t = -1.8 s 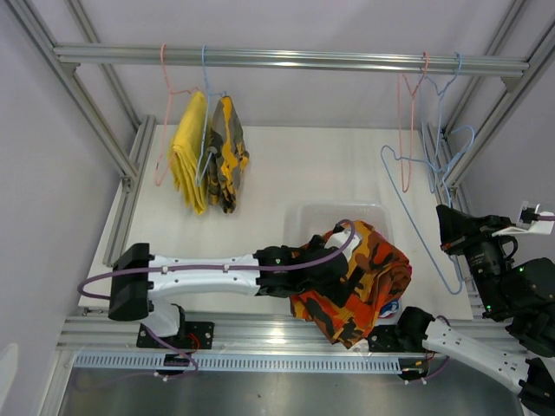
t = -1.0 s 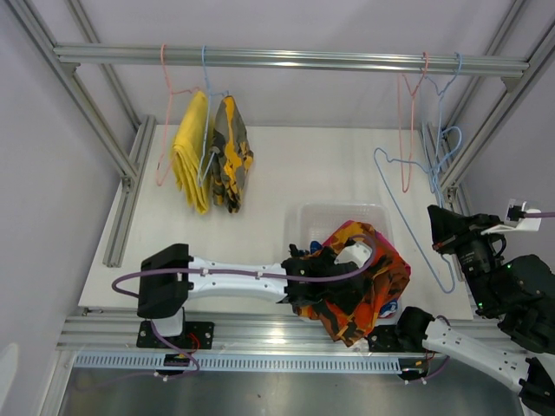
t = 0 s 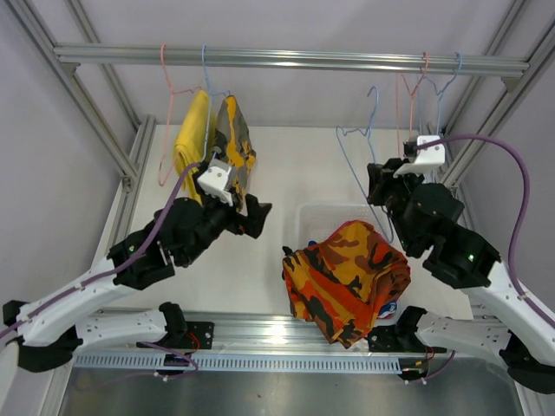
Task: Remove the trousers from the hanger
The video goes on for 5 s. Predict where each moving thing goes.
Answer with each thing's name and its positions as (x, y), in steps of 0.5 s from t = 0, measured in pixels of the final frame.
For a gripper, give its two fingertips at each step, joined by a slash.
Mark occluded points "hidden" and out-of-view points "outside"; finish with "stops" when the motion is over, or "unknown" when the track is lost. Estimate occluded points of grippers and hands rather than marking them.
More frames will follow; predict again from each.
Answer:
light blue wire hanger: (367, 160) (370, 111) (375, 114) (379, 119) stops
left gripper: (232, 185)/(271, 205) (211, 183)/(252, 200) (208, 181)/(249, 198) (209, 181)/(250, 198) (203, 180)/(243, 195) (178, 177)/(220, 185) (160, 177)/(202, 179) (149, 180)/(190, 176) (140, 182)/(181, 174) stops
right gripper: (369, 166)/(373, 165) (370, 113)/(375, 112) (373, 118)/(382, 114) (364, 140)/(383, 126) (364, 170)/(387, 158) (359, 204)/(383, 193) (345, 214)/(368, 201) (325, 204)/(345, 188) (307, 194)/(324, 177) (294, 185)/(310, 170) (282, 177)/(296, 164)

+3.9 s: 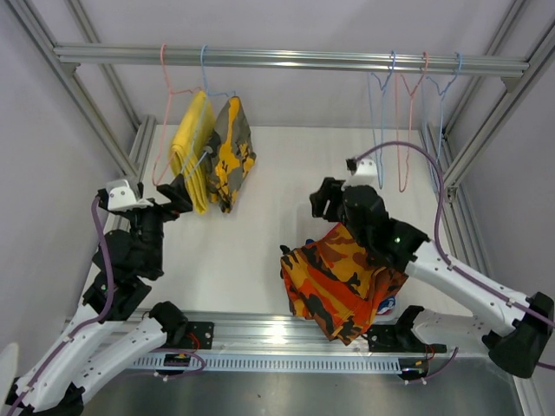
right gripper: (310, 197)/(328, 179) (298, 188)/(314, 172) (285, 179)/(300, 166) (273, 170)/(285, 159) (260, 161)/(271, 153) (248, 153)/(257, 146) (235, 144)/(243, 140) (223, 135)/(229, 133) (210, 126)/(215, 127) (198, 117)/(201, 120) (196, 113)/(198, 116)

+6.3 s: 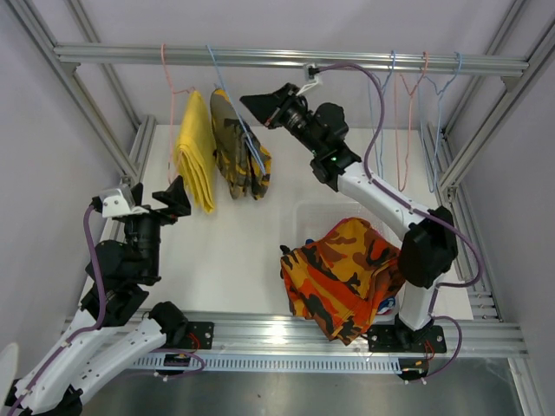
light blue wire hanger: (232, 114) (223, 117) (218, 119) (216, 119) (214, 118) (213, 120) (214, 118) (216, 116) (219, 117) (217, 114) (204, 108)
grey and yellow camouflage trousers: (240, 149) (234, 153) (233, 155) (234, 154) (231, 152) (236, 159) (240, 153) (242, 144) (241, 143) (244, 139) (238, 130)
right gripper: (240, 98)/(243, 101) (234, 100)/(237, 104) (219, 110)/(223, 114) (201, 122)/(205, 126) (197, 115)/(200, 120) (195, 111)/(197, 115) (194, 111)/(197, 114) (195, 112)/(198, 115) (199, 114)/(202, 117) (197, 112)/(199, 116) (183, 109)/(185, 113)

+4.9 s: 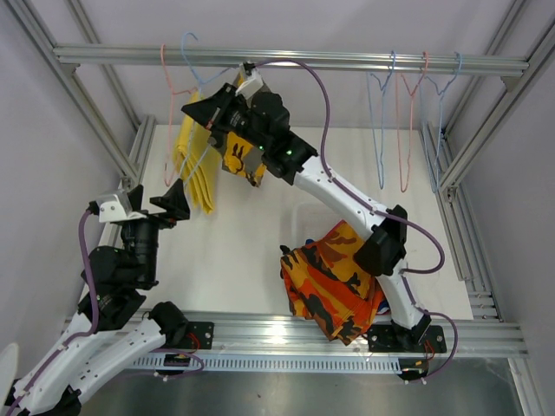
light blue wire hanger: (204, 106) (214, 117) (247, 138) (270, 163) (279, 171) (283, 172) (287, 173) (291, 174) (295, 175) (299, 175) (303, 178)
grey and yellow camouflage trousers: (243, 132) (227, 131) (250, 164) (265, 193) (268, 200) (267, 197) (265, 194) (263, 191) (261, 188) stops
left gripper: (140, 185)/(180, 179) (140, 185)/(180, 180) (161, 186)/(200, 188) (205, 192)/(243, 206) (222, 193)/(259, 211) (227, 194)/(263, 213) (233, 194)/(267, 214) (238, 194)/(271, 215) (244, 194)/(275, 216) (249, 194)/(279, 218) (254, 197)/(283, 222)
right gripper: (181, 107)/(184, 111) (196, 119)/(199, 122) (233, 137)/(236, 140) (259, 158)/(261, 161) (271, 165)/(273, 168) (277, 166)/(280, 170) (284, 168)/(286, 171) (290, 169)/(293, 173) (297, 171)/(299, 174) (303, 172)/(306, 176) (308, 176)/(310, 179)

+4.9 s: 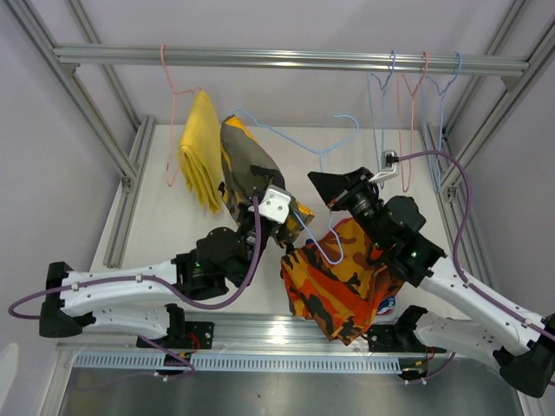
light blue wire hanger: (302, 176) (307, 185) (312, 195) (316, 204) (296, 202) (271, 169) (272, 164) (276, 159) (278, 166) (284, 168) (285, 169)
grey and yellow camouflage trousers: (258, 183) (268, 192) (278, 201) (288, 210) (280, 209) (253, 190) (268, 183) (265, 180) (270, 181) stops
left gripper: (253, 194)/(282, 218) (256, 204)/(286, 231) (260, 215)/(290, 243) (263, 225)/(295, 255) (259, 219)/(295, 246) (229, 202)/(270, 216) (218, 208)/(260, 218) (239, 204)/(274, 221) (247, 196)/(281, 223) (243, 189)/(277, 219) (249, 190)/(278, 220)
right gripper: (308, 173)/(310, 177) (308, 182)/(310, 185) (308, 191)/(310, 194) (308, 199)/(310, 203) (286, 194)/(289, 198) (265, 158)/(268, 162) (263, 158)/(266, 159) (270, 154)/(273, 154) (271, 159)/(274, 160) (281, 162)/(284, 163) (284, 164)/(287, 165)

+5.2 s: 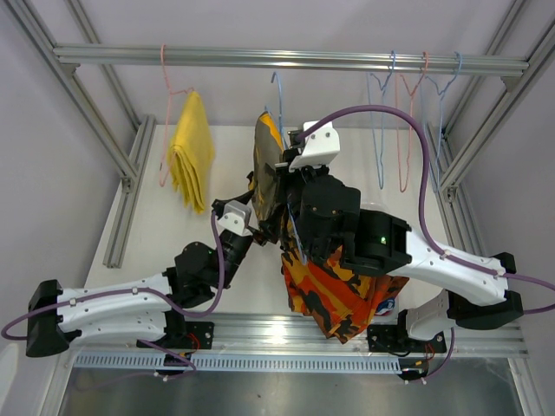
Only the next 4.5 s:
light blue wire hanger: (285, 170) (283, 172) (282, 174) (283, 176) (285, 179) (288, 184) (291, 184) (289, 180) (274, 189) (283, 203)
grey and yellow camouflage trousers: (273, 182) (271, 183) (270, 185) (270, 186) (272, 187) (277, 189) (276, 190) (262, 191) (236, 185) (175, 199)
left gripper: (253, 192)/(280, 222) (256, 192)/(281, 222) (254, 190)/(279, 221) (251, 190)/(276, 220) (254, 190)/(280, 219) (260, 191)/(284, 214) (264, 192)/(282, 206) (253, 188)/(261, 195) (198, 176)/(206, 186) (133, 182)/(139, 190)
right gripper: (284, 165)/(287, 166) (282, 167)/(286, 168) (281, 169)/(285, 170) (282, 171)/(286, 172) (283, 174)/(287, 175) (287, 179)/(290, 180) (292, 181)/(296, 182) (293, 179)/(297, 179) (283, 186)/(287, 186) (287, 197)/(291, 195)

